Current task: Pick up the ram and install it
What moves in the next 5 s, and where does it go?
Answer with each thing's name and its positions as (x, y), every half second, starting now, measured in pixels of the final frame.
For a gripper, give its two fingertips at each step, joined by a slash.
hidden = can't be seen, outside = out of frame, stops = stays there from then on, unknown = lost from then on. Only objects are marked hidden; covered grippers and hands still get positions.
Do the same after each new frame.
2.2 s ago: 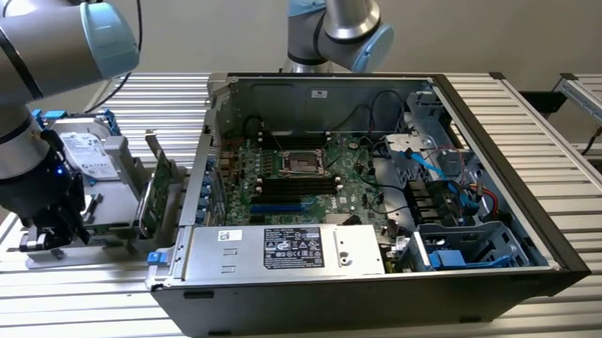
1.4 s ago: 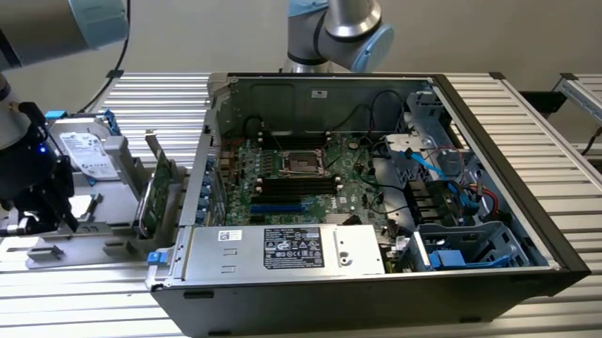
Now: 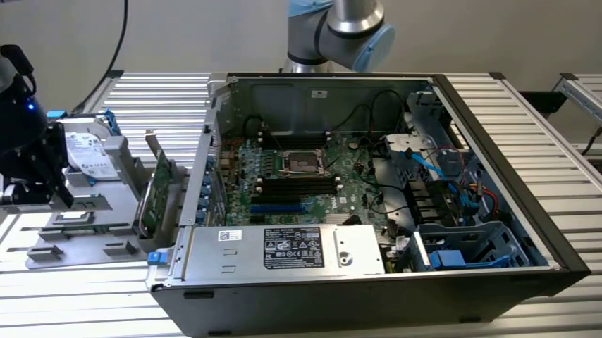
green RAM stick: (52, 204) (56, 193) (60, 182) (64, 172) (71, 163) (83, 158) (95, 152) (106, 147) (118, 142) (131, 138) (143, 134)
gripper: (65, 203)/(64, 206) (69, 193)/(67, 196) (72, 182)/(71, 185) (76, 171)/(75, 173) (83, 160)/(82, 162) (94, 155)/(93, 157) (107, 149)/(106, 152) (119, 144)/(118, 147) (132, 139)/(131, 142) (144, 135)/(144, 137) (157, 131)/(157, 134)

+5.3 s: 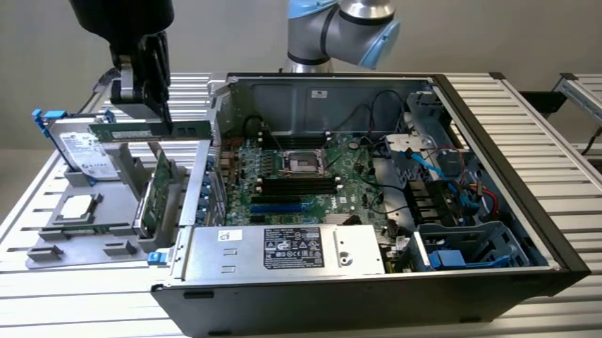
green RAM stick: (150, 131) (158, 126) (171, 121) (187, 116) (206, 115) (225, 113) (244, 111) (260, 108) (273, 104) (280, 99) (287, 98)
gripper: (163, 129)/(163, 132) (171, 125)/(171, 127) (182, 119)/(182, 121) (199, 115)/(199, 117) (217, 112)/(217, 115) (235, 111)/(235, 113) (254, 109)/(254, 111) (271, 106)/(271, 108) (281, 101)/(282, 103) (288, 97)/(288, 99) (293, 94)/(293, 96)

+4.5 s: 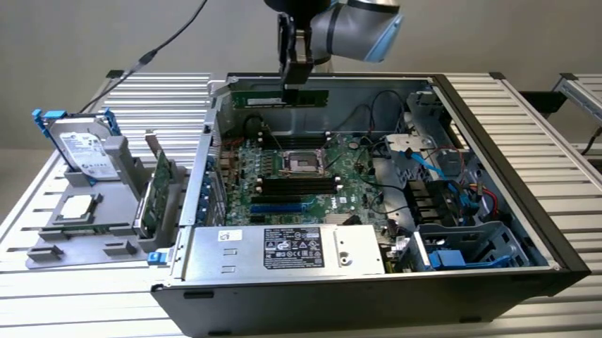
green RAM stick: (280, 99) (287, 98) (293, 99) (297, 103) (301, 108) (305, 112) (306, 114) (306, 117) (307, 119) stops
gripper: (288, 97)/(288, 99) (293, 94)/(293, 96) (303, 97)/(304, 99) (305, 102)/(305, 104) (311, 106)/(311, 108) (312, 110)/(312, 112) (313, 115)/(314, 117) (313, 117)/(314, 118) (313, 117)/(314, 118) (313, 117)/(314, 119) (313, 122)/(314, 124)

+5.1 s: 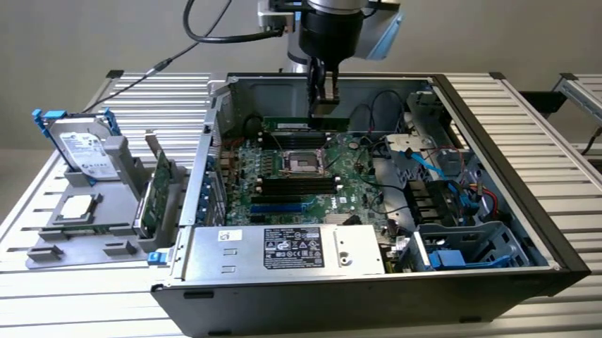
green RAM stick: (306, 124) (304, 129) (303, 135) (303, 140) (302, 144) (302, 149) (302, 153) (302, 157) (301, 161) (301, 165) (300, 169)
gripper: (313, 123)/(313, 125) (311, 128)/(312, 130) (310, 133)/(311, 135) (310, 138)/(310, 139) (309, 142)/(310, 144) (309, 147)/(310, 148) (309, 151)/(309, 153) (308, 155)/(309, 157) (308, 159)/(308, 161) (307, 163)/(307, 165) (307, 167)/(307, 168)

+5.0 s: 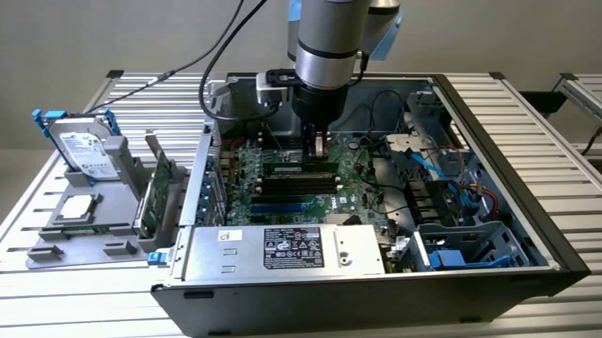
green RAM stick: (300, 169) (300, 171) (300, 173) (300, 175) (300, 178) stops
gripper: (307, 167)/(307, 168) (307, 169)/(307, 171) (307, 171)/(307, 173) (307, 173)/(307, 175) (307, 175)/(307, 177) stops

